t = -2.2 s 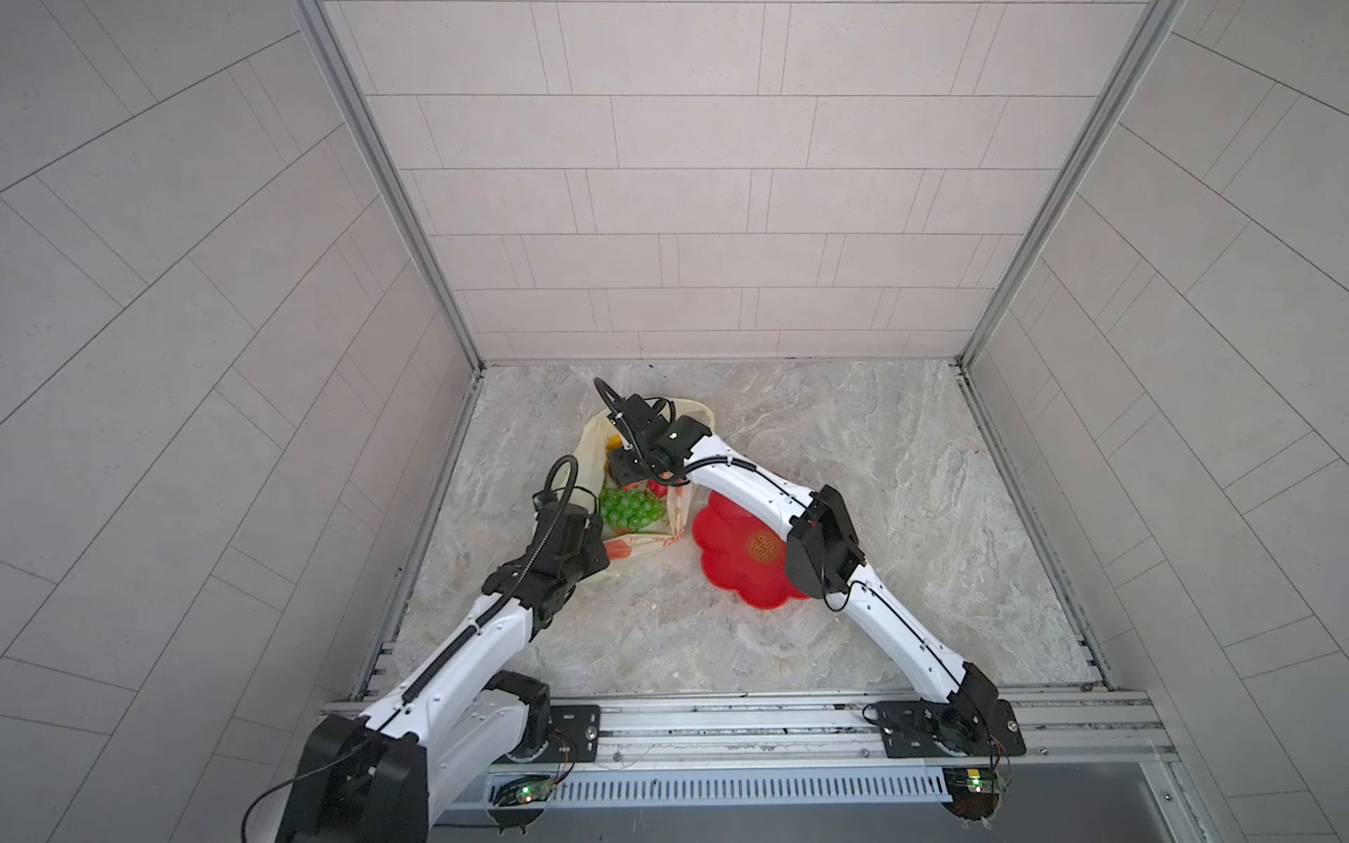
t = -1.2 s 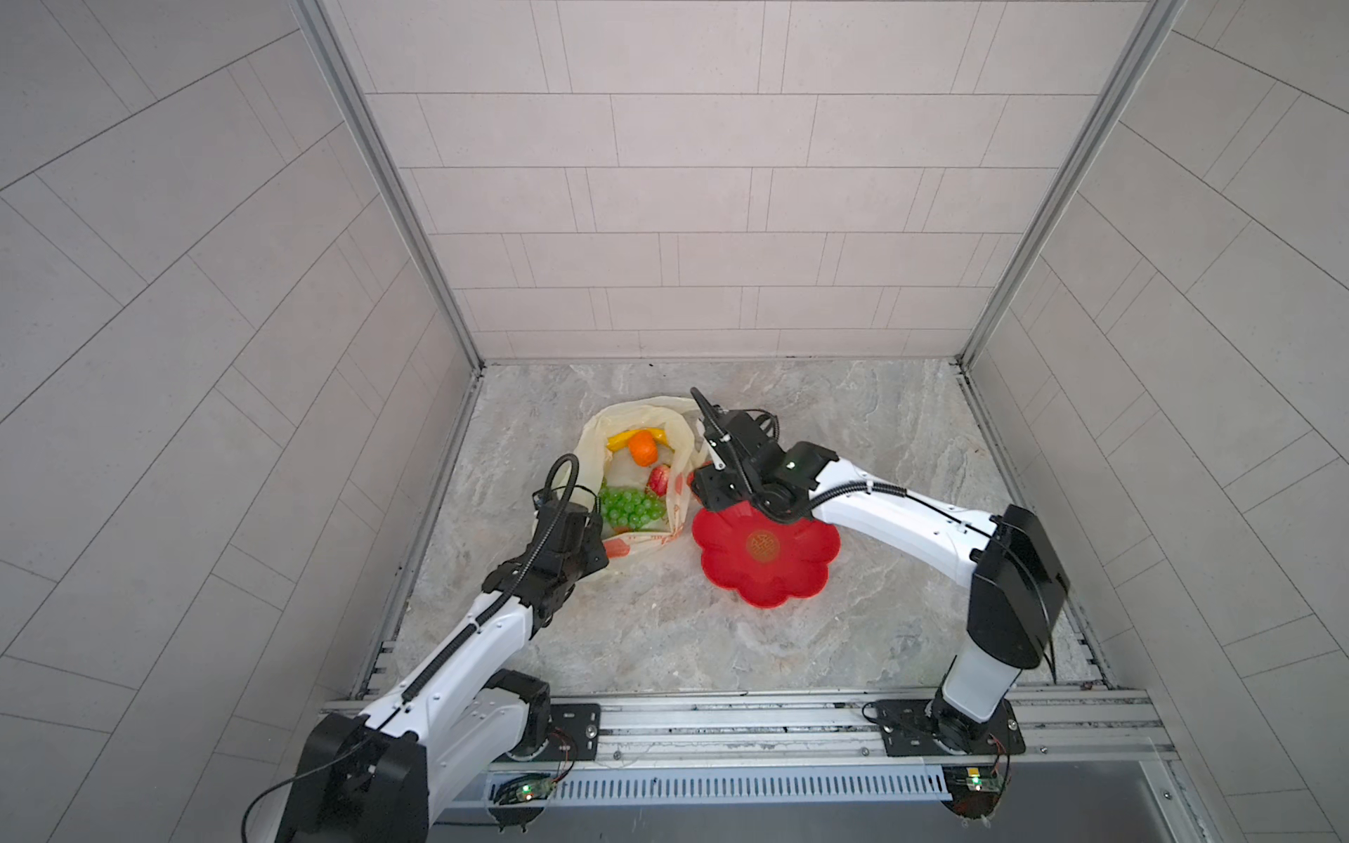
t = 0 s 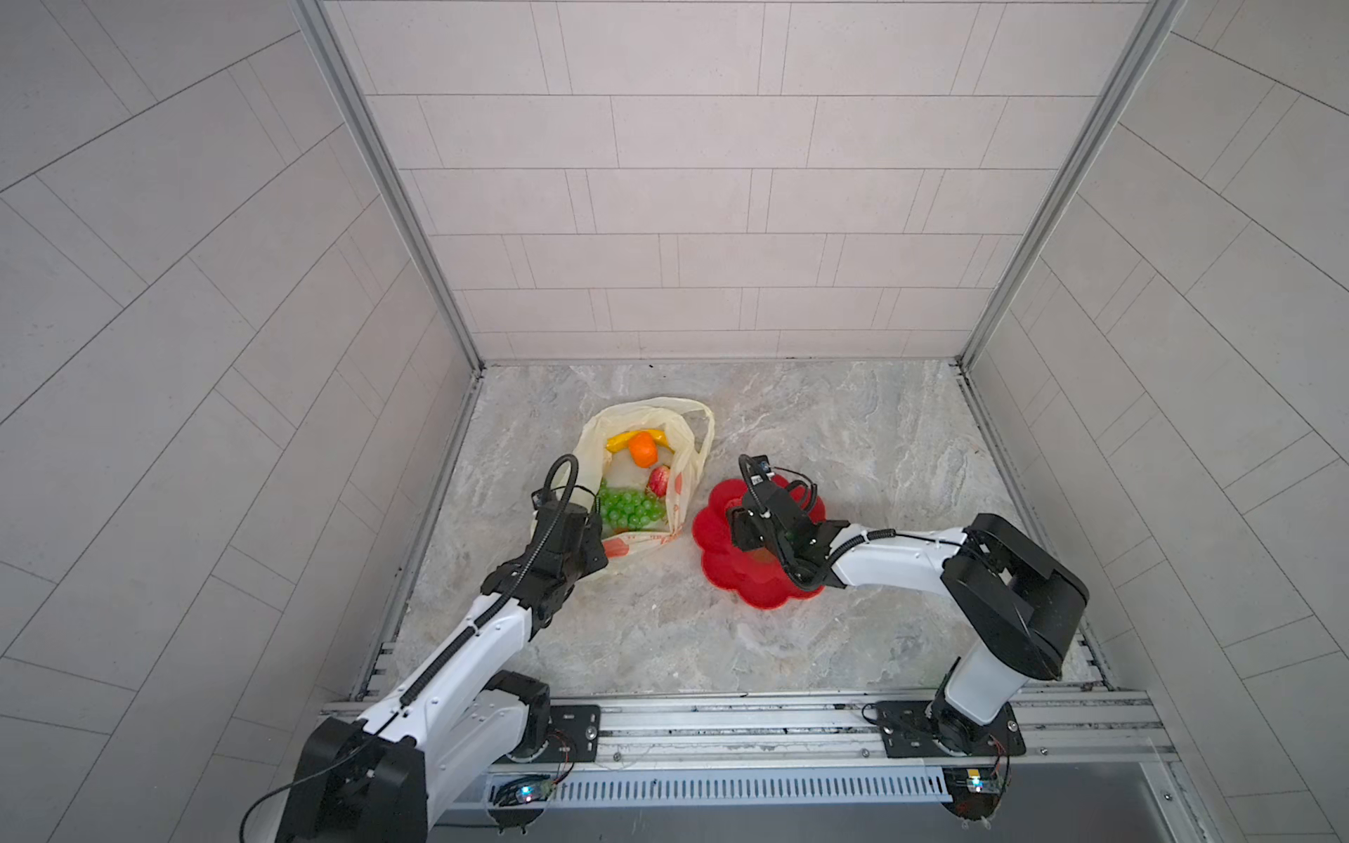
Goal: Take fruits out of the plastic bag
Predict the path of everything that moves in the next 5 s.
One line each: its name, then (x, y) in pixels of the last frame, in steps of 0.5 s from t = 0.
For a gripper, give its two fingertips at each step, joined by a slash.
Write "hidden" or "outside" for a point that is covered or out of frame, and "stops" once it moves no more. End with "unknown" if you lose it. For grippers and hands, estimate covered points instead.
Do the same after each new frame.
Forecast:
orange: (643, 449) (643, 449) (643, 449) (643, 449) hidden hidden hidden hidden (683, 449) (749, 469) (790, 505)
right gripper: (740, 546)/(740, 514) (738, 546)/(738, 510) (705, 520)/(699, 483) (657, 494)/(650, 460) (637, 481)/(637, 448) (633, 472)/(641, 441) (634, 470)/(643, 443) (636, 473)/(643, 445) (666, 470)/(668, 439) (755, 485)/(755, 453) (800, 520)/(795, 488)

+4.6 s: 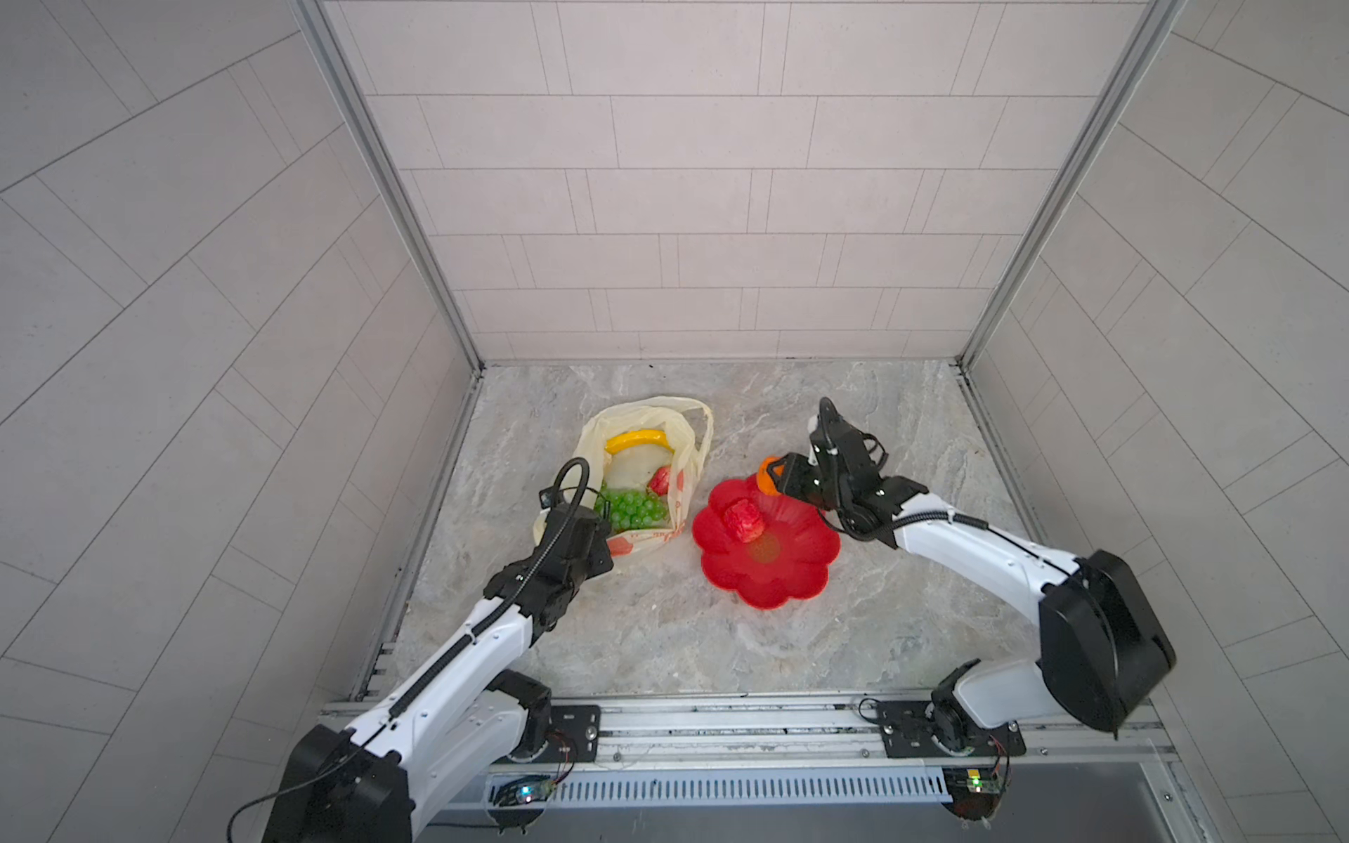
orange: (771, 476) (795, 512) (780, 525) (772, 523) (769, 523) (775, 526) stops
left gripper: (594, 542)/(603, 546) (592, 540)/(601, 544) (592, 540)/(601, 544) (592, 540)/(601, 544) (592, 540)/(601, 544) (592, 540)/(601, 544) (591, 540)/(600, 544) (586, 531)/(595, 535) (586, 513)/(595, 518) (575, 515)/(584, 519) (559, 528)/(567, 532)
right gripper: (778, 491)/(778, 459) (805, 527)/(799, 495) (793, 540)/(784, 510) (785, 537)/(775, 509) (782, 536)/(772, 508) (788, 540)/(779, 510) (775, 530)/(767, 496) (693, 518)/(687, 482) (640, 518)/(634, 483) (618, 513)/(612, 478) (595, 505)/(589, 471)

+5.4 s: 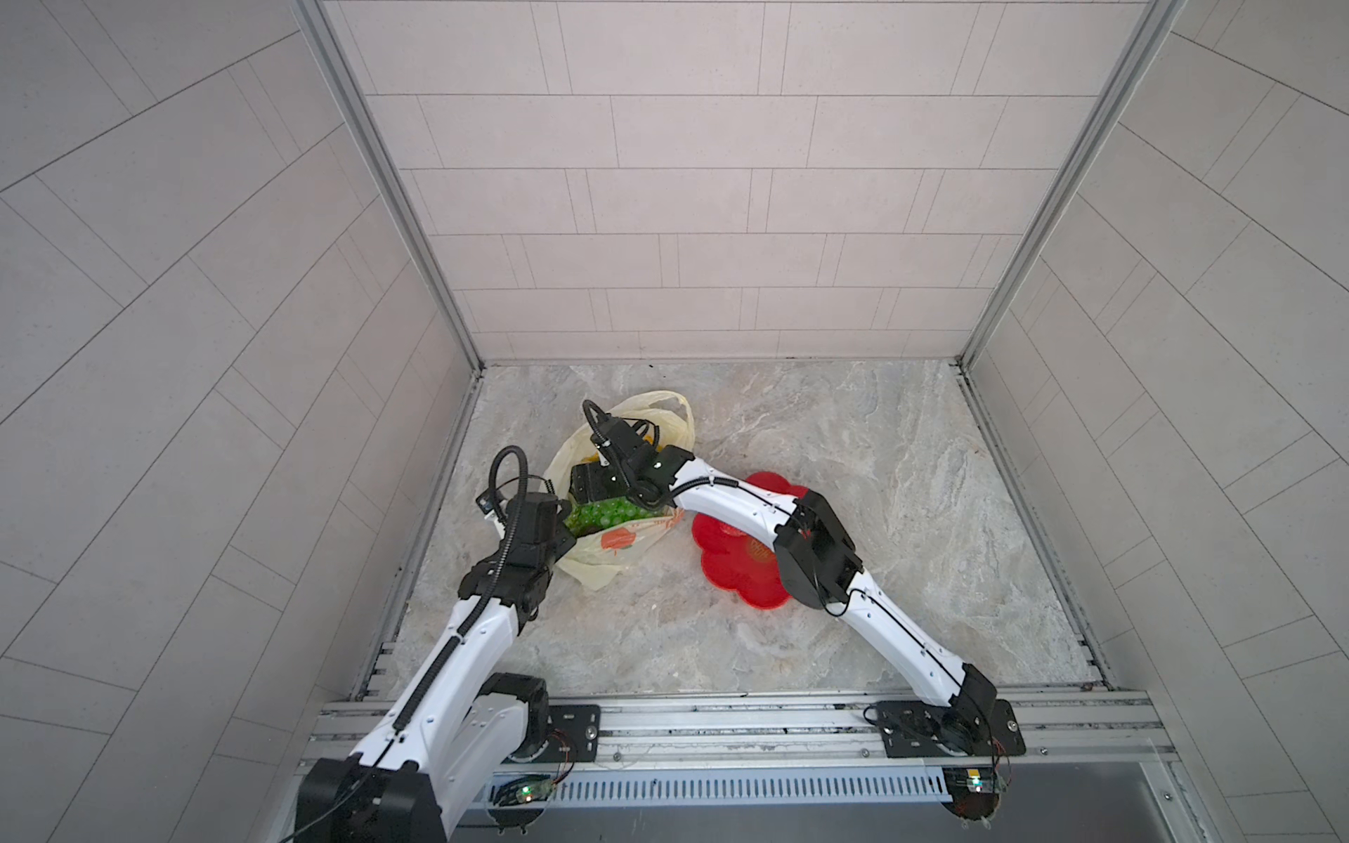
right gripper: (580, 502)/(575, 468) (571, 497)/(569, 466) (578, 495)/(575, 466) (634, 503)/(629, 472) (691, 511)/(683, 479) (717, 526)/(717, 496) (737, 544)/(746, 515) (749, 552)/(761, 524) (750, 549)/(759, 521) (743, 552)/(757, 524) (727, 555)/(744, 525)

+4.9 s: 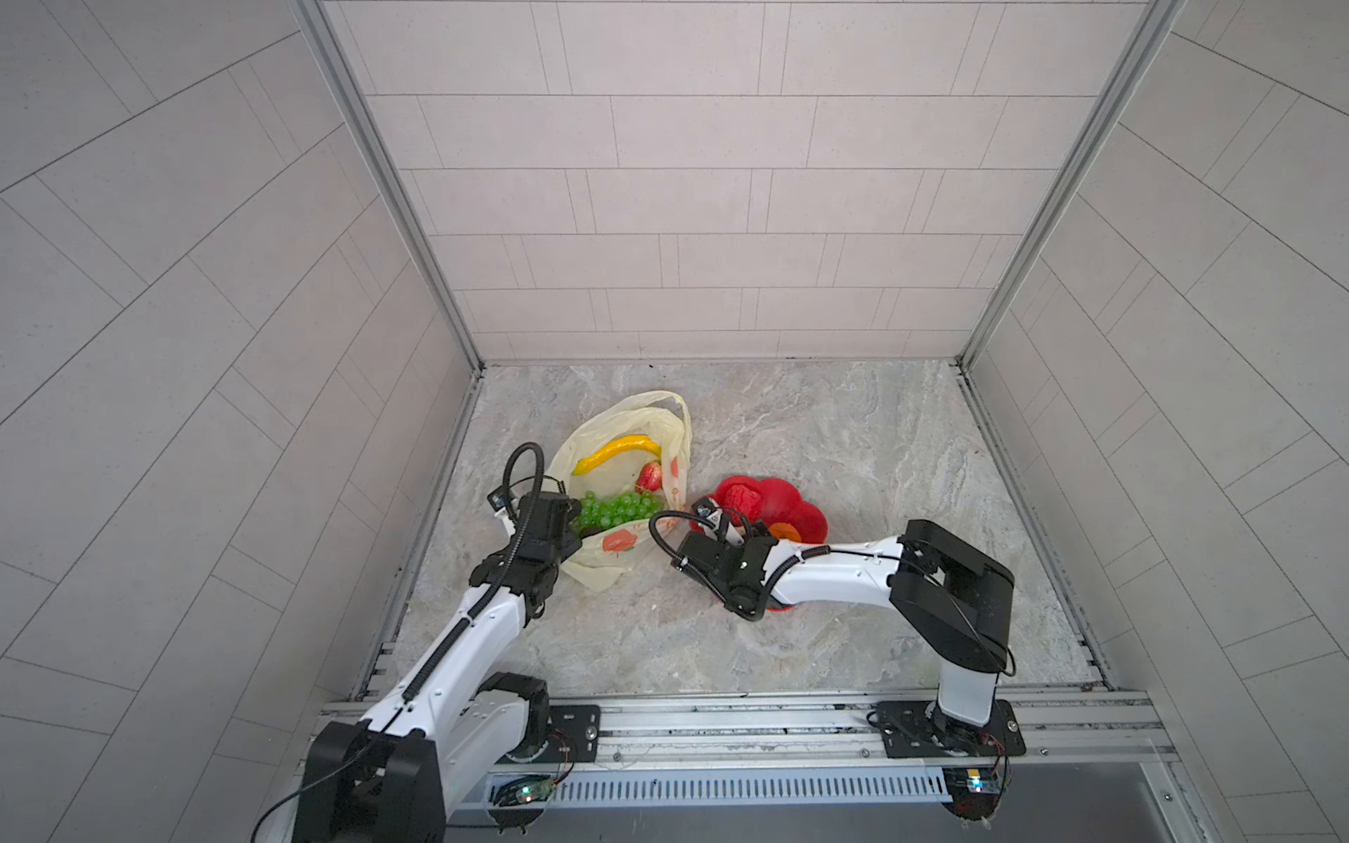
round green fruit: hidden hidden hidden hidden hidden hidden hidden hidden (591, 490) (640, 490) (708, 516)
right gripper: (733, 556)/(752, 527) (703, 551)/(710, 520) (672, 546)/(668, 513) (640, 539)/(630, 507) (606, 531)/(595, 502) (578, 525)/(566, 497) (573, 524)/(561, 497) (576, 521)/(565, 494) (597, 511)/(584, 486) (646, 511)/(633, 488) (713, 539)/(699, 516)

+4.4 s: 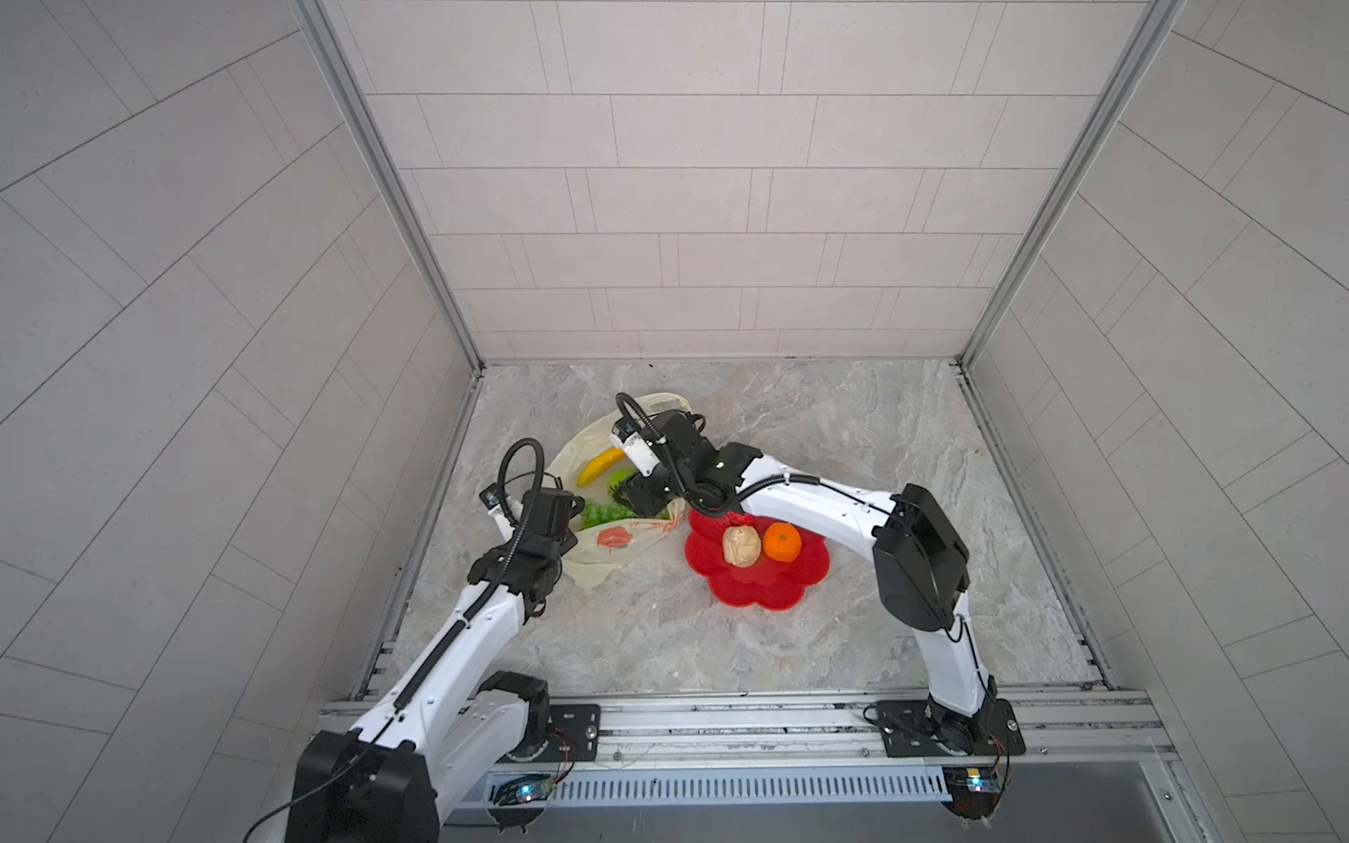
round green fruit: (626, 485) (694, 511) (762, 536) (784, 563) hidden hidden hidden hidden (784, 558) stops
left gripper: (563, 531)/(571, 535) (565, 531)/(573, 535) (567, 531)/(575, 535) (567, 531)/(575, 535) (567, 531)/(575, 535) (567, 531)/(575, 535) (567, 531)/(575, 535) (571, 533)/(579, 537) (575, 535)/(583, 539) (582, 540)/(590, 544) (590, 545)/(598, 549)
right gripper: (632, 506)/(620, 483) (699, 534)/(686, 510) (766, 561)/(752, 538) (787, 586)/(771, 562) (780, 588)/(767, 561) (780, 582)/(769, 554) (776, 580)/(765, 550) (761, 562)/(753, 529) (747, 545)/(740, 508) (706, 528)/(702, 492) (659, 510)/(657, 478)

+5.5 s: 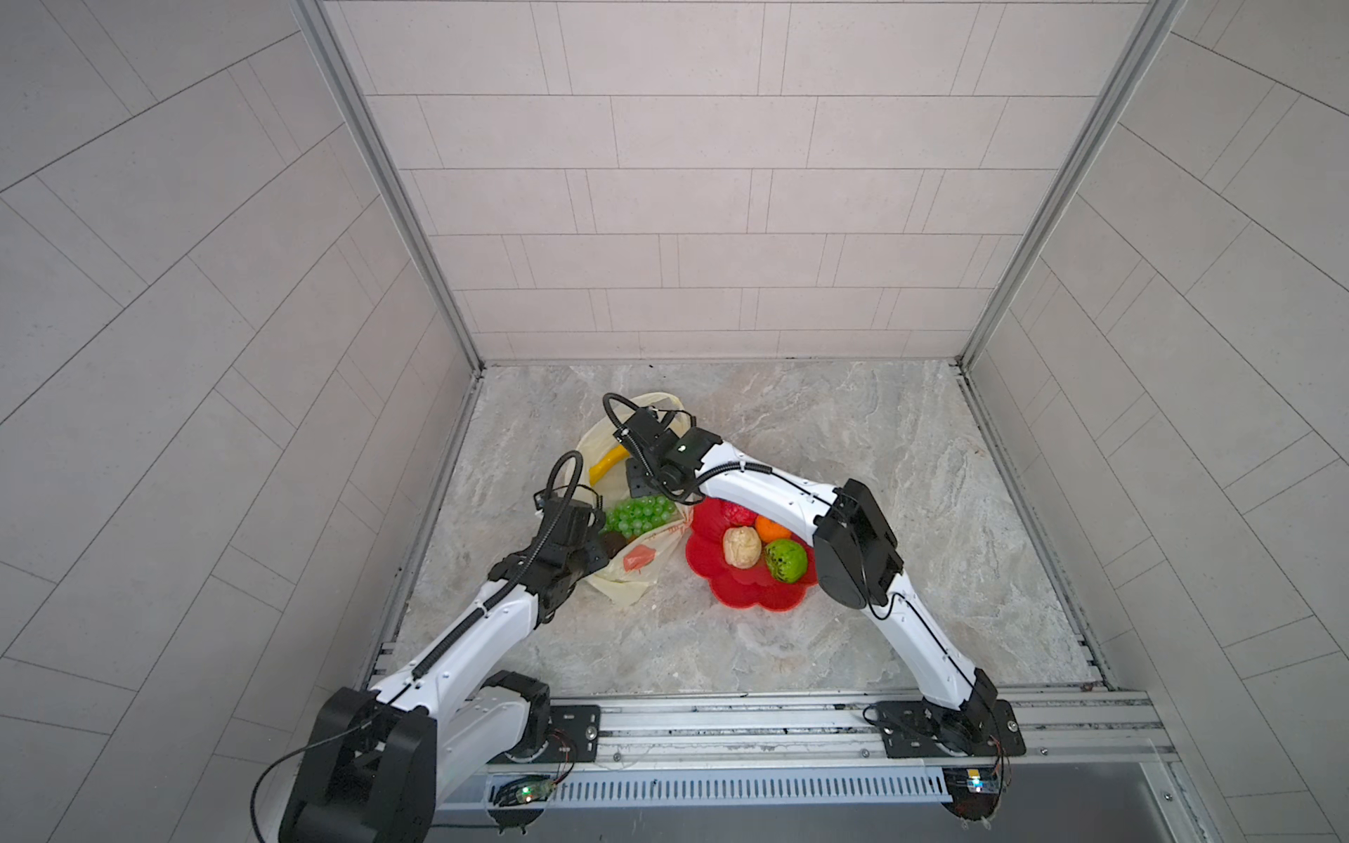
right gripper: (634, 495)/(637, 466) (641, 491)/(643, 464) (643, 489)/(647, 464) (644, 487)/(649, 463) (641, 485)/(645, 462) (656, 489)/(659, 464) (752, 507)/(751, 479) (785, 510)/(785, 483) (770, 505)/(774, 479) (766, 510)/(770, 484) (764, 517)/(768, 490)

